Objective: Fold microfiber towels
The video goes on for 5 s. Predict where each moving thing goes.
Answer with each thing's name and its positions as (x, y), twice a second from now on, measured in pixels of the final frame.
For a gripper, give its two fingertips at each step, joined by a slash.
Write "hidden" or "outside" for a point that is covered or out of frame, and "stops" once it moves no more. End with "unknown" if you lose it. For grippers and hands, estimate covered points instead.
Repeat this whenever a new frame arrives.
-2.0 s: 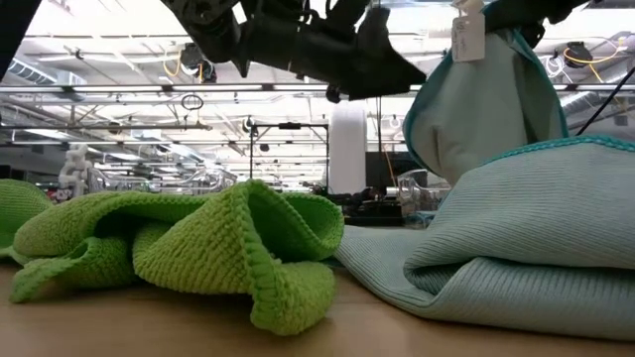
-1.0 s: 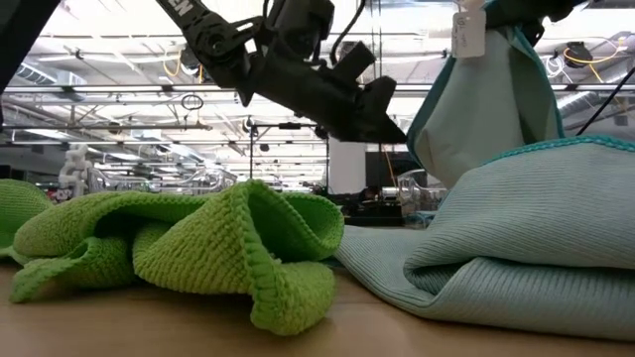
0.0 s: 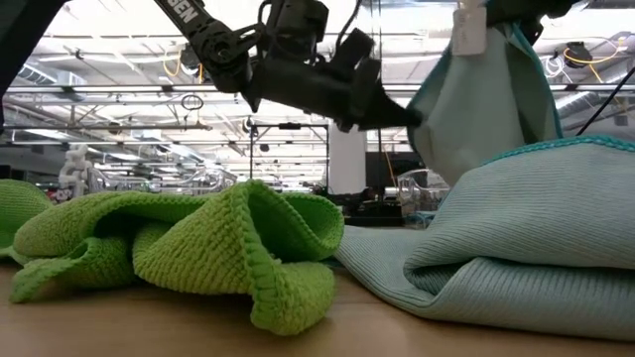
light blue towel with teal trim and tags: (486, 130) (444, 115) (451, 123) (466, 137) (467, 138) (460, 136) (421, 121) (381, 107) (362, 106) (358, 114) (353, 121)
robot's left gripper: (418, 123)/(418, 123) (375, 49)/(376, 48) (399, 46)/(403, 39) (372, 112)/(380, 103) (418, 197)/(433, 205) (435, 200)/(440, 205) (366, 110)/(366, 111) (282, 61)/(282, 61) (236, 80)/(236, 80) (197, 95)/(196, 95) (244, 73)/(244, 73)
robot's right gripper: (470, 22)/(470, 23) (458, 7)/(458, 8) (464, 2)/(464, 3) (462, 7)/(462, 8) (462, 7)/(462, 8) (460, 11)/(460, 12) outside outside (427, 4)/(427, 4) (433, 3)/(433, 4) outside

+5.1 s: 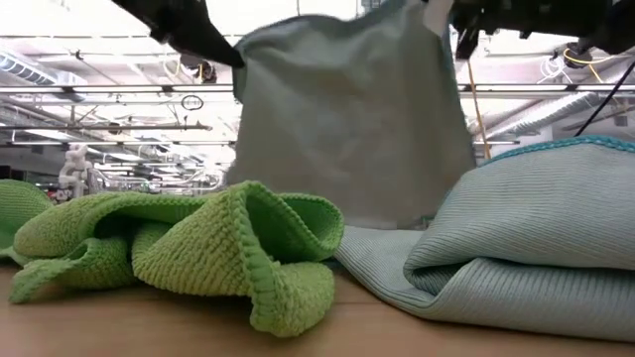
light blue towel with teal trim and tags: (352, 123) (360, 144) (362, 139) (350, 156) (345, 163) (359, 144) (342, 136) (332, 133) (330, 139) (304, 121) (305, 148)
robot's left gripper: (246, 68)/(246, 68) (215, 100)/(215, 100) (156, 88)/(154, 87) (176, 88)/(175, 88) (131, 123)/(129, 122) (200, 38)/(200, 38) (236, 41)/(236, 41) (210, 67)/(210, 67) (204, 53)/(204, 53) (198, 47)/(198, 47) (192, 40)/(192, 40)
robot's right gripper: outside (445, 33)/(445, 34) (491, 42)/(491, 43) (428, 56)/(428, 57) (457, 73)/(456, 73) outside (397, 22)/(397, 23) outside (374, 21)/(374, 21) outside (356, 36)/(356, 36)

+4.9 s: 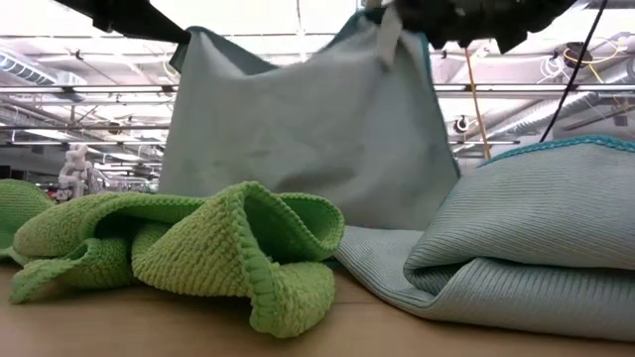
light blue towel with teal trim and tags: (310, 143) (286, 167) (262, 191) (253, 198) (253, 195) (253, 191) (259, 192) (267, 195) stops
robot's left gripper: (193, 40)/(193, 40) (175, 76)/(175, 76) (162, 91)/(162, 91) (155, 100)/(155, 100) (157, 98)/(157, 98) (161, 88)/(161, 88) (151, 96)/(151, 96) (143, 108)/(142, 108) (143, 107)/(142, 107) (145, 105)/(144, 105) (150, 99)/(149, 99)
robot's right gripper: (363, 24)/(363, 24) (324, 27)/(324, 27) (369, 18)/(355, 71) (446, 170)/(448, 192) (432, 240)/(434, 242) (407, 167)/(407, 167) (403, 126)/(404, 126) (421, 154)/(428, 146) (470, 207)/(473, 205) (457, 213)/(465, 219) (442, 241)/(451, 241)

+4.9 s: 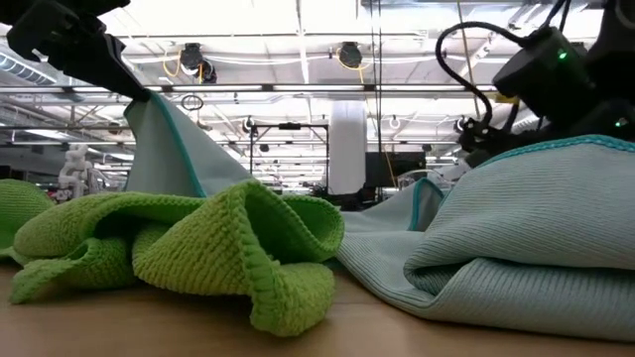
light blue towel with teal trim and tags: (273, 196) (263, 188) (245, 179) (232, 186) (228, 194) (228, 194) (228, 193) (228, 193) (248, 181) (281, 177) (309, 187)
robot's left gripper: (150, 99)/(149, 99) (152, 69)/(152, 68) (132, 18)/(132, 18) (147, 72)/(145, 72) (166, 85)/(165, 85) (179, 85)/(178, 85) (181, 81)/(180, 81) (181, 81)/(180, 81) (193, 58)/(192, 58) (223, 20)/(223, 19) (209, 65)/(208, 64)
robot's right gripper: (444, 238)/(453, 239) (451, 211)/(451, 211) (440, 190)/(443, 186) (456, 204)/(468, 202) (440, 151)/(437, 161) (384, 214)/(363, 210) (353, 243)/(342, 237) (343, 276)/(342, 275) (374, 194)/(374, 194) (491, 160)/(491, 161) (612, 131)/(611, 132)

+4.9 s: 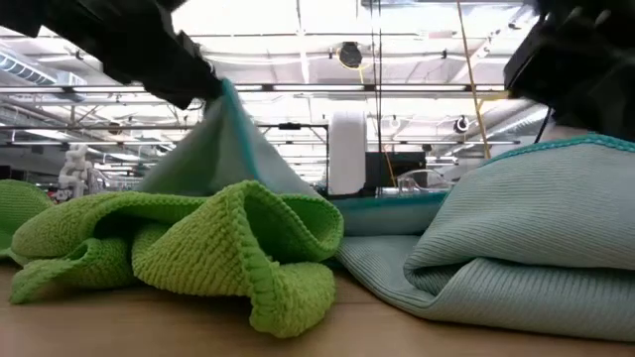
light blue towel with teal trim and tags: (308, 194) (313, 159) (330, 182) (347, 206) (347, 215) (347, 228) stops
robot's left gripper: (223, 91)/(222, 90) (174, 11)/(173, 11) (209, 128)/(209, 128) (219, 156)/(219, 156) (224, 169)/(224, 169) (224, 172)/(224, 173) (210, 178)/(209, 175) (179, 159)/(175, 150) (162, 200)/(162, 194) (182, 199)/(184, 191) (164, 198)/(164, 189)
robot's right gripper: (612, 168)/(611, 169) (526, 49)/(525, 50) (471, 161)/(470, 162) (475, 188)/(475, 188) (475, 193)/(475, 193) (473, 193)/(474, 193) (489, 173)/(488, 184) (454, 169)/(451, 174) (442, 179)/(441, 182) (433, 175)/(432, 178) (434, 178)/(433, 181)

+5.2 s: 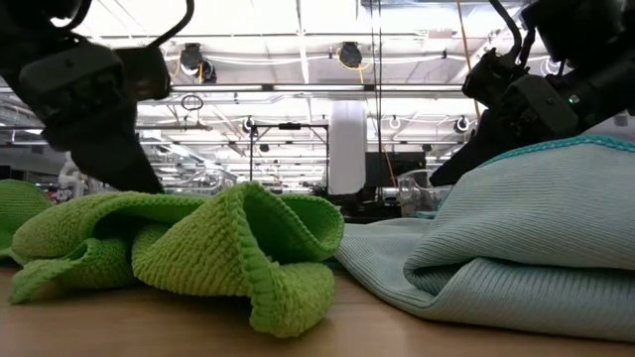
light blue towel with teal trim and tags: (345, 228) (345, 228) (342, 227) (325, 224) (317, 228) stops
robot's left gripper: (160, 204)/(161, 197) (181, 208)/(183, 206) (180, 198)/(180, 198) (131, 204)/(130, 205) (138, 168)/(135, 168) (217, 157)/(216, 156) (232, 241)/(232, 241) (239, 237)/(239, 237) (277, 167)/(277, 166) (338, 182)/(338, 181) (315, 233)/(315, 233)
robot's right gripper: (433, 177)/(432, 180) (430, 174)/(430, 177) (395, 202)/(397, 204) (419, 259)/(419, 259) (438, 242)/(438, 242) (412, 195)/(412, 195) (419, 209)/(419, 209) (454, 243)/(454, 243) (414, 186)/(414, 186) (487, 231)/(487, 231) (470, 234)/(470, 234)

